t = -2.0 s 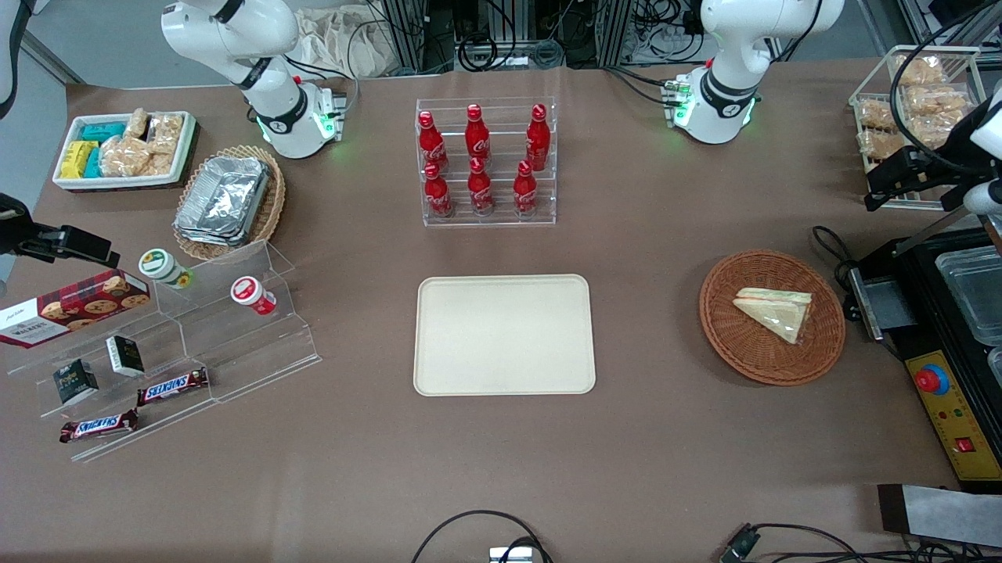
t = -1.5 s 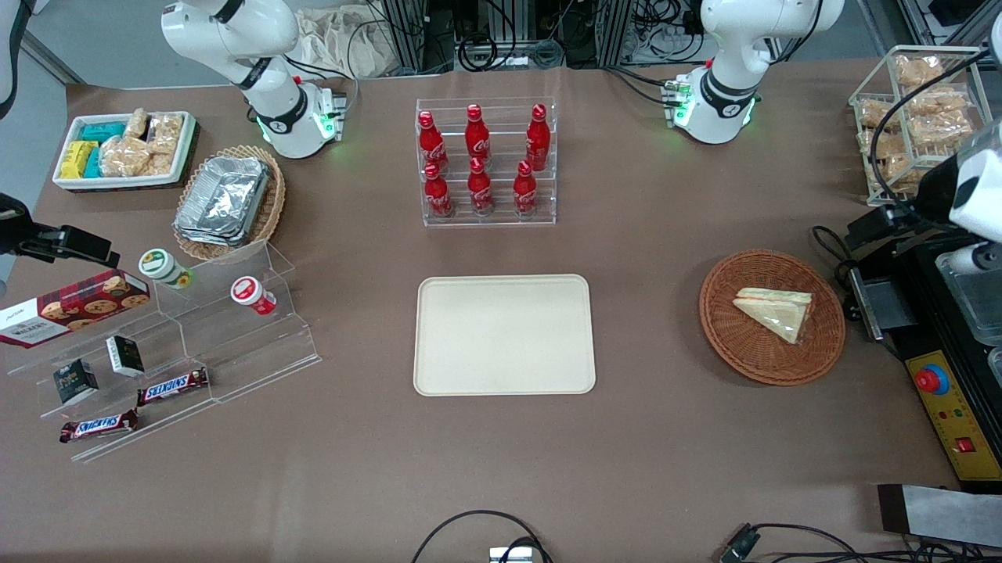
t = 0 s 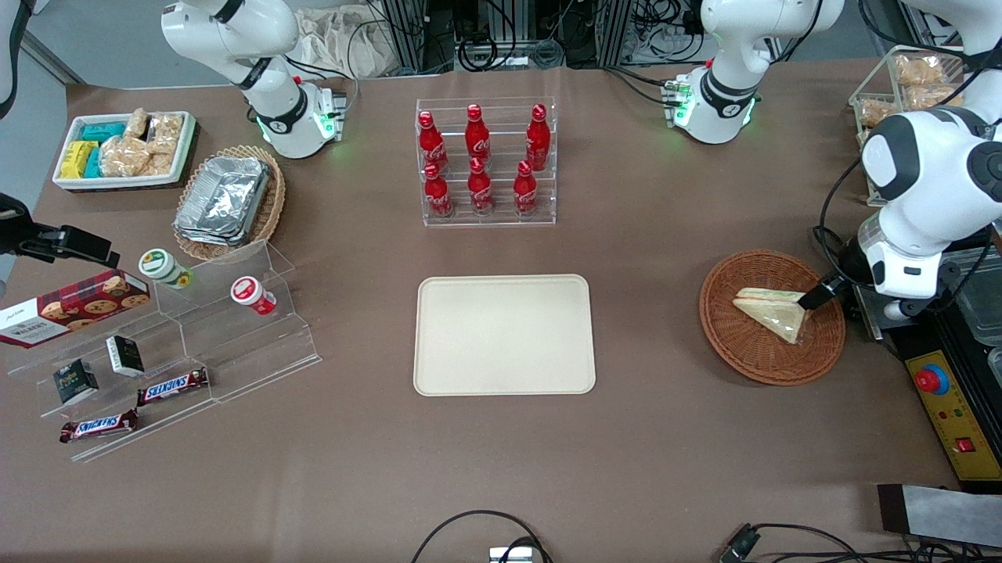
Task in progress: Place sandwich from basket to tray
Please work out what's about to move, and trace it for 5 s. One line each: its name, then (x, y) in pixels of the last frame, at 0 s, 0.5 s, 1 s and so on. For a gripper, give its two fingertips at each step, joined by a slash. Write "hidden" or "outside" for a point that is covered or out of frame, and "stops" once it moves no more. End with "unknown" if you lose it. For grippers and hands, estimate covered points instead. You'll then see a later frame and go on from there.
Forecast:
gripper: (804, 304)/(836, 277) (801, 317)/(828, 289) (785, 324)/(810, 297) (784, 324)/(808, 297) (786, 326)/(810, 299) (786, 326)/(809, 297) (789, 325)/(813, 296) (793, 320)/(819, 289) (791, 319)/(817, 288) (786, 321)/(812, 291) (784, 323)/(808, 295)

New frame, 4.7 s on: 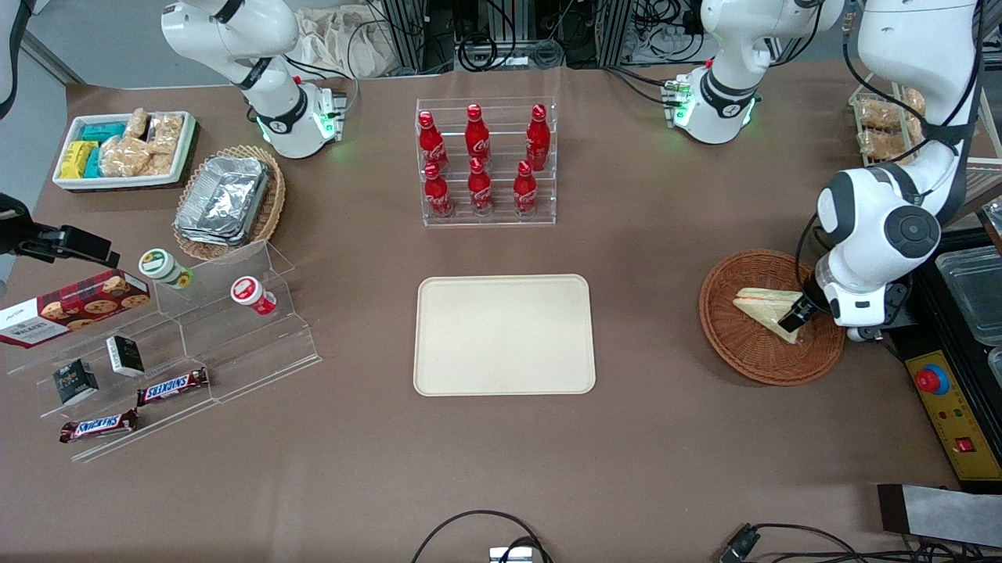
wrapped triangular sandwich: (778, 311) (777, 311) (777, 310) (797, 292) (788, 276) (734, 270) (669, 272) (616, 288) (577, 301) (567, 312) (565, 317)
gripper: (784, 323)/(809, 293) (786, 320)/(802, 301) (789, 314)/(797, 305) (810, 291)/(817, 287) (811, 269)/(820, 268) (740, 256)/(750, 256) (670, 254)/(679, 255) (612, 270)/(620, 270) (577, 289)/(585, 289) (564, 302)/(571, 302) (565, 310)/(572, 310)

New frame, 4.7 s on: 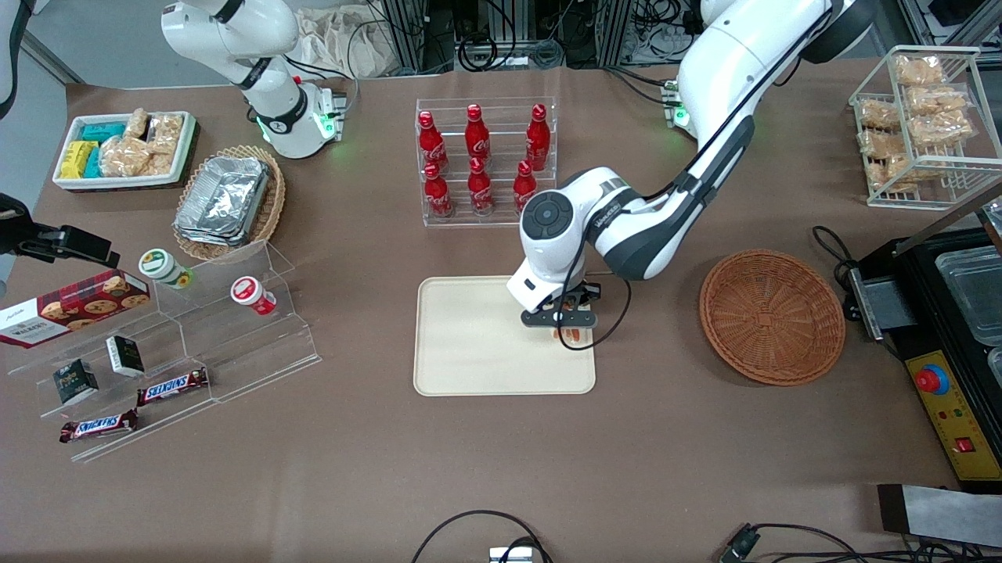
gripper: (565, 308)/(572, 308) (564, 312)/(571, 312) (555, 317)/(562, 317) (552, 320)/(566, 319) (545, 321)/(578, 320) (557, 325)/(595, 321) (578, 333)/(627, 324) (623, 353)/(676, 335) (668, 348)/(724, 332) (737, 339)/(800, 325) (823, 304)/(893, 294)

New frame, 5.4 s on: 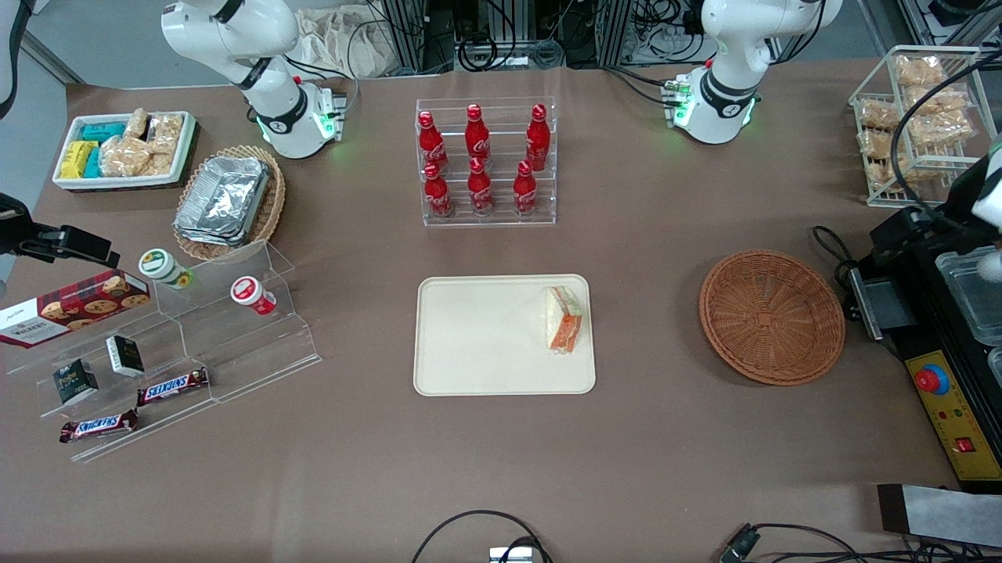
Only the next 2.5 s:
gripper: (876, 261)/(950, 251) (905, 228)/(982, 217) (896, 218)/(974, 209) (875, 214)/(949, 205) (868, 212)/(940, 204) (863, 212)/(933, 205)

